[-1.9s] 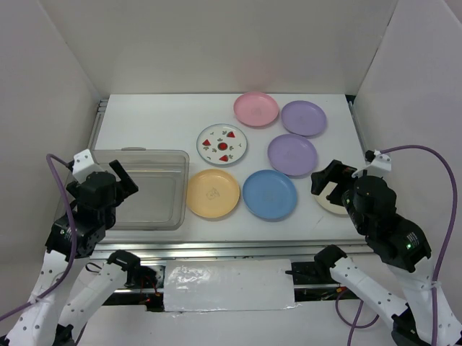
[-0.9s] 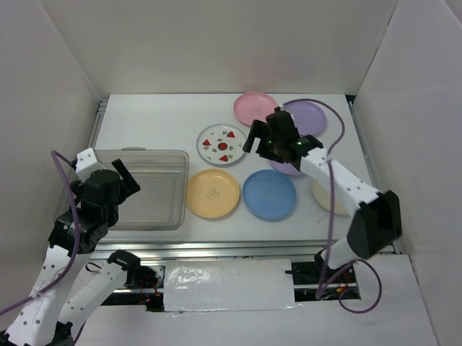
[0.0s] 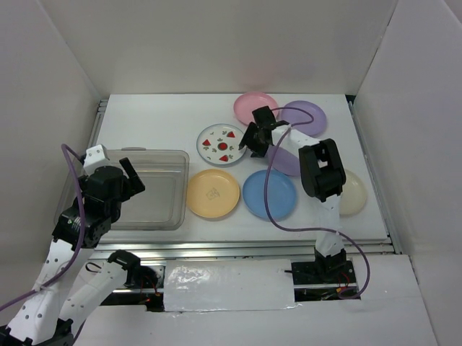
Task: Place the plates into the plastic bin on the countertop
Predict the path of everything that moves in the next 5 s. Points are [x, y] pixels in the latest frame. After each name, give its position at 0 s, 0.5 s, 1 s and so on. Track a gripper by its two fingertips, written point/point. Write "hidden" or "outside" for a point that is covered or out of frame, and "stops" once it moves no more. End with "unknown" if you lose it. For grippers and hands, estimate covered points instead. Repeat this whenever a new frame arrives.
watermelon pattern plate: [222, 144] [222, 144] [234, 138] [207, 127] [154, 177] [150, 186] [151, 190] [151, 190] [151, 190] [151, 190] [146, 189]
orange plate: [213, 193] [213, 193] [213, 193] [213, 193] [213, 193] [213, 193] [215, 193] [215, 193] [215, 193] [215, 193] [213, 176]
robot's left gripper: [109, 187]/[136, 176] [110, 187]/[137, 176] [110, 186]/[136, 175] [99, 190]/[125, 176] [96, 191]/[122, 176] [97, 191]/[123, 176] [97, 191]/[123, 176] [98, 190]/[124, 176] [102, 189]/[128, 176] stops
robot's right gripper: [240, 149]/[252, 155] [245, 152]/[245, 152] [255, 144]/[255, 144] [237, 130]/[237, 130] [181, 169]/[181, 169] [175, 179]/[175, 179] [151, 166]/[173, 169] [216, 146]/[237, 145] [225, 179]/[244, 177] [231, 182]/[236, 181] [239, 169]/[239, 169]

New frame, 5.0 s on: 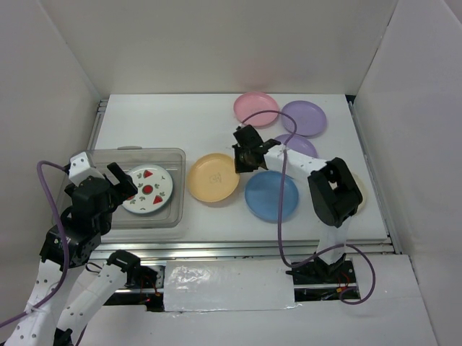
orange plate: [213, 177] [222, 150] [167, 168] [147, 180] [146, 186] stops
blue plate: [271, 195] [271, 195] [271, 195] [271, 195] [271, 195] [271, 195] [271, 195] [271, 195] [263, 195] [209, 151] [159, 169]
robot's left gripper: [103, 189]/[129, 176] [102, 189]/[128, 176] [100, 189]/[126, 176] [100, 189]/[127, 176] [103, 189]/[129, 176] [103, 188]/[129, 176] [126, 182]/[152, 176] [126, 182]/[153, 176] [125, 182]/[152, 177] [110, 186]/[137, 176] [99, 189]/[125, 178]
robot's right gripper: [238, 170]/[238, 170] [250, 147]/[250, 147] [191, 156]/[191, 156] [171, 176]/[171, 176] [148, 174]/[170, 174] [190, 149]/[216, 151] [285, 182]/[306, 195] [285, 202]/[301, 216] [285, 208]/[285, 208] [250, 164]/[250, 164] [178, 167]/[178, 167]

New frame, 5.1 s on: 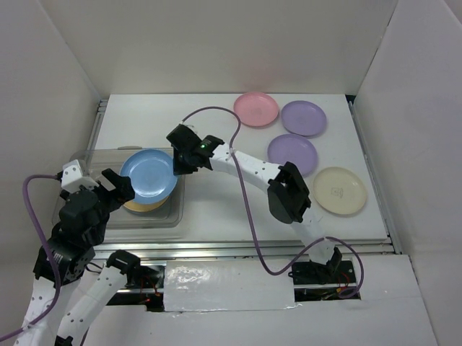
blue plate: [149, 177] [144, 187] stops
purple plate: [292, 155] [292, 155] [292, 155] [292, 155] [292, 155] [291, 158] [272, 150] [155, 158] [138, 161] [139, 168] [142, 181]
robot's left gripper: [102, 189]/[128, 177] [105, 188]/[131, 177] [122, 181]/[147, 174] [215, 163]/[236, 158] [255, 159]/[274, 155] [264, 158]/[269, 157] [242, 152]/[242, 152] [119, 166]/[119, 166] [116, 179]/[116, 179] [111, 181]/[111, 181] [111, 202]/[125, 185]
robot's right gripper: [177, 172]/[177, 172] [156, 173]/[171, 173] [222, 127]/[247, 135] [303, 154]/[325, 168] [303, 167]/[324, 180] [299, 173]/[320, 183] [299, 172]/[319, 183] [292, 172]/[311, 182] [287, 171]/[306, 181] stops

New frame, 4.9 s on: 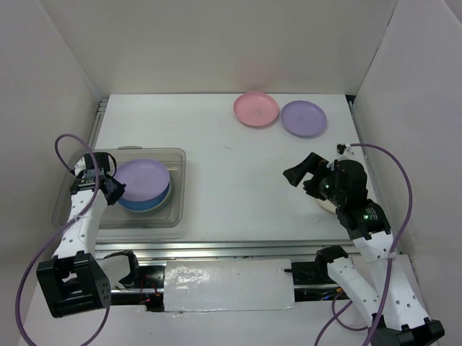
cream plate: [339, 191] [339, 191] [339, 191] [339, 191] [339, 191] [330, 184] [286, 164] [198, 154] [149, 164] [143, 179] [143, 185]
robot's left gripper: [117, 196]/[119, 194] [102, 182]/[121, 162] [125, 181]/[151, 173] [128, 184]/[154, 178] [127, 183]/[153, 177] [125, 183]/[152, 177] [117, 183]/[144, 175] [107, 185]/[133, 174] stops
robot's right gripper: [285, 172]/[304, 181] [292, 170]/[311, 182] [339, 179]/[352, 201] [343, 190]/[351, 214] [335, 204]/[342, 226] [336, 209]/[338, 214] [312, 188]/[312, 188] [217, 157]/[217, 157] [173, 169]/[173, 169] [154, 176]/[173, 179] [197, 135]/[220, 144]

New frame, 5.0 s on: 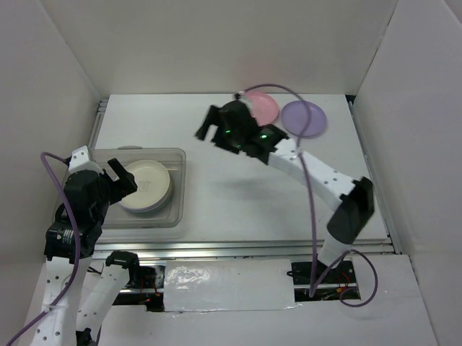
purple plate: [303, 118] [303, 118] [303, 118] [304, 119] [304, 130] [243, 143] [160, 166] [141, 177] [142, 182] stops
robot's left gripper: [105, 186]/[131, 174] [107, 187]/[132, 175] [109, 186]/[135, 175] [109, 186]/[134, 175] [108, 186]/[134, 175] [114, 183]/[139, 173] [100, 185]/[125, 173] [105, 184]/[130, 173] [106, 183]/[131, 172] [109, 183]/[134, 172] [114, 182]/[139, 172]
robot's right gripper: [198, 135]/[221, 144] [307, 136]/[322, 152] [313, 123]/[325, 138] [317, 130]/[321, 136] [318, 141]/[318, 141] [281, 132]/[281, 132] [182, 168]/[182, 168] [163, 173]/[163, 173] [159, 166]/[176, 168] [251, 130]/[269, 144] [269, 119]/[282, 134]

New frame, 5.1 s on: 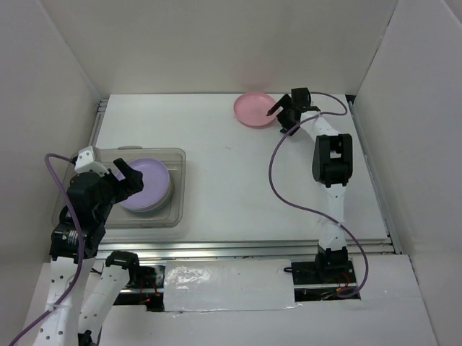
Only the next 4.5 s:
pink plate: [256, 109] [256, 110] [256, 120] [176, 132] [148, 169] [140, 172] [141, 180] stops
robot's left gripper: [115, 182]/[140, 172] [116, 182]/[141, 172] [113, 182]/[138, 172] [108, 183]/[133, 174] [100, 186]/[125, 175] [100, 186]/[125, 175] [98, 188]/[123, 175] [77, 188]/[107, 174] [77, 206]/[107, 193] [75, 209]/[105, 194]
robot's right gripper: [268, 116]/[281, 130] [271, 119]/[275, 124] [275, 134]/[275, 134] [204, 128]/[204, 128] [173, 170]/[173, 170] [160, 169]/[178, 170] [199, 162]/[225, 164] [287, 187]/[312, 191] [321, 184]/[344, 189] [324, 184]/[348, 189]

